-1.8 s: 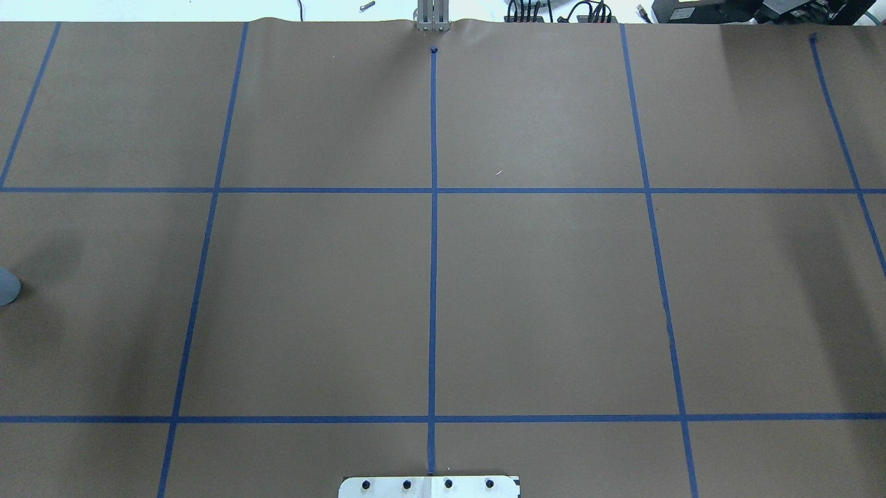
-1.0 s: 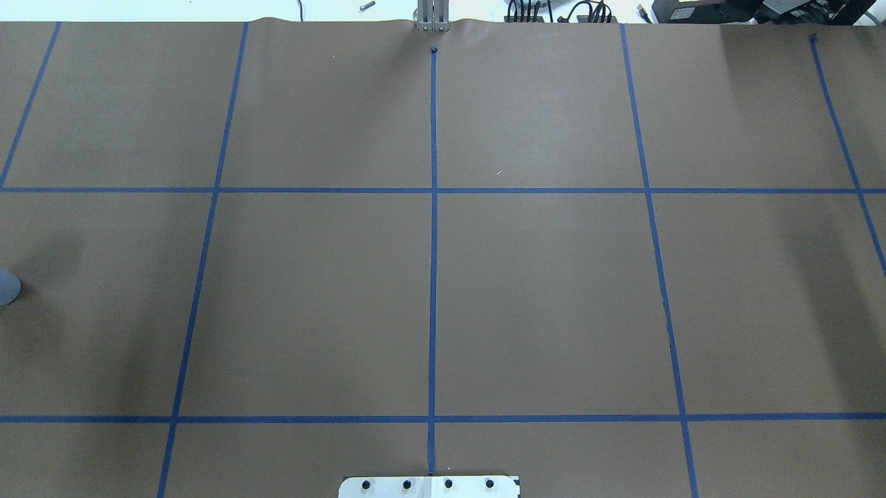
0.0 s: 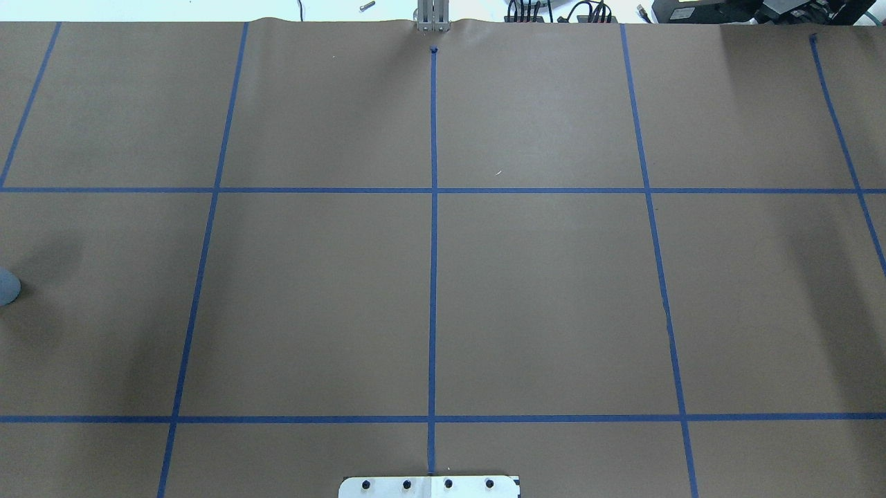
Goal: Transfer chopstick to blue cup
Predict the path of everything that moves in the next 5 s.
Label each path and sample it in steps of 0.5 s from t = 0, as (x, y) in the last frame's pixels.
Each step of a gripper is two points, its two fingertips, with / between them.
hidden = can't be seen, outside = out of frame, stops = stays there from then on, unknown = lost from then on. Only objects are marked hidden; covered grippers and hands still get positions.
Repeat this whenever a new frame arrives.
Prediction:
blue cup: (1, 285) (1, 285) (1, 285) (1, 285) (1, 285) (3, 272) (4, 256) (96, 194) (203, 138) (302, 165) (400, 192)
robot's left gripper: outside outside outside outside outside outside outside outside (195, 147)/(198, 147) (353, 179)/(355, 179) (410, 200)/(412, 199)

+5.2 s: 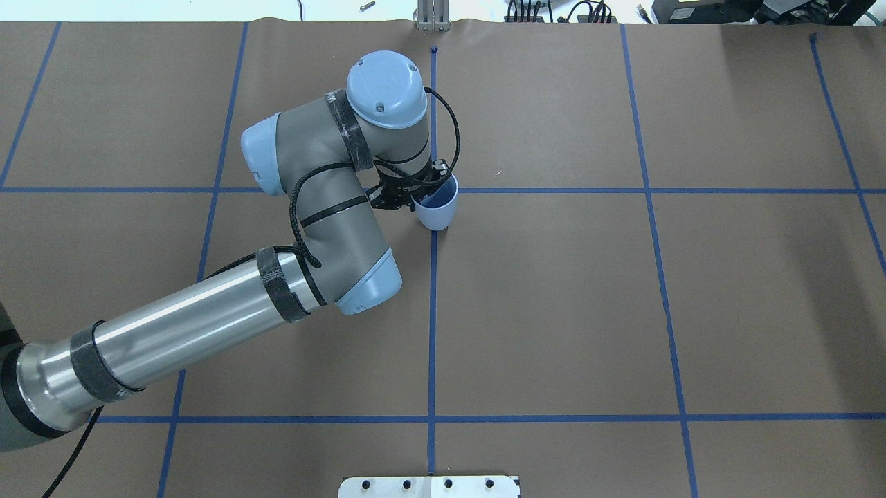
robot's left gripper: (412, 207)/(415, 205) (391, 213)/(427, 198) (333, 173)/(388, 149) (237, 130)/(304, 110) (202, 121)/(272, 103) (196, 124)/(266, 106) stops

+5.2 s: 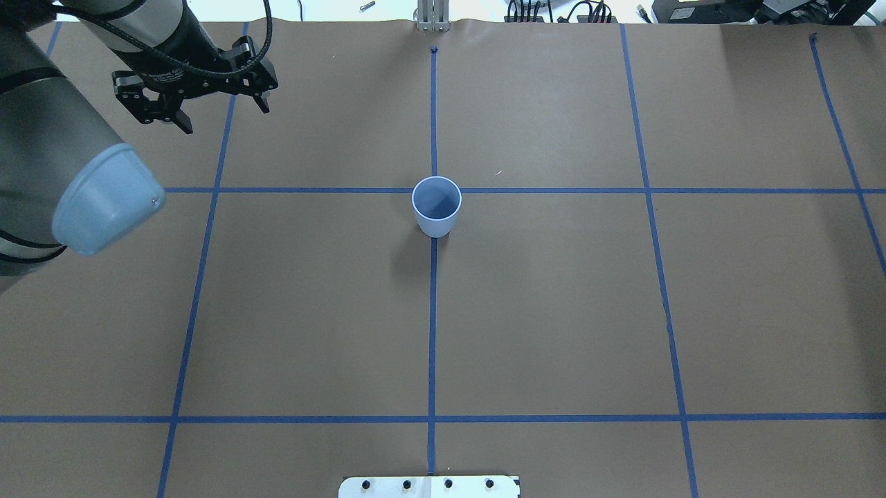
pink chopstick: hidden hidden hidden hidden hidden (766, 54) (596, 58) (489, 69) (468, 93) (460, 126) (458, 152)
robot's left gripper: (192, 126)/(262, 108) (192, 126)/(262, 108) (191, 126)/(261, 107) (187, 127)/(256, 109) (142, 92)/(215, 79) (70, 64)/(144, 63) (1, 61)/(69, 64) outside/(30, 78) stops
robot's right gripper: outside outside outside outside outside outside outside (519, 5)/(526, 9) (485, 41)/(491, 44) (471, 79)/(477, 82) (468, 110)/(474, 112)

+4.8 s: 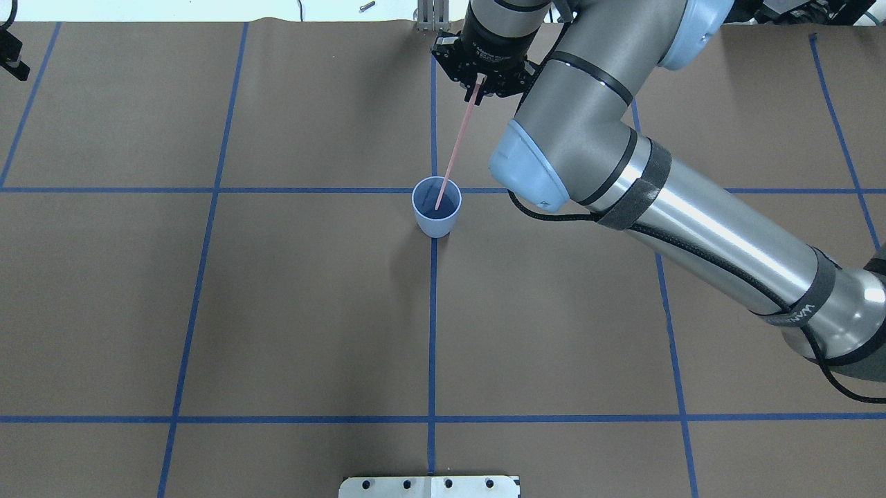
pink chopstick: (458, 142) (458, 162) (453, 171) stops
robot's left gripper: outside/(24, 76) outside/(24, 77) outside/(24, 78) outside/(20, 73) outside outside outside outside outside outside outside
robot's right gripper: (469, 97)/(475, 99) (468, 121)/(474, 123) (464, 130)/(471, 132) (445, 117)/(496, 132) (545, 89)/(611, 101) (761, 103)/(827, 108) (884, 143)/outside outside outside stops

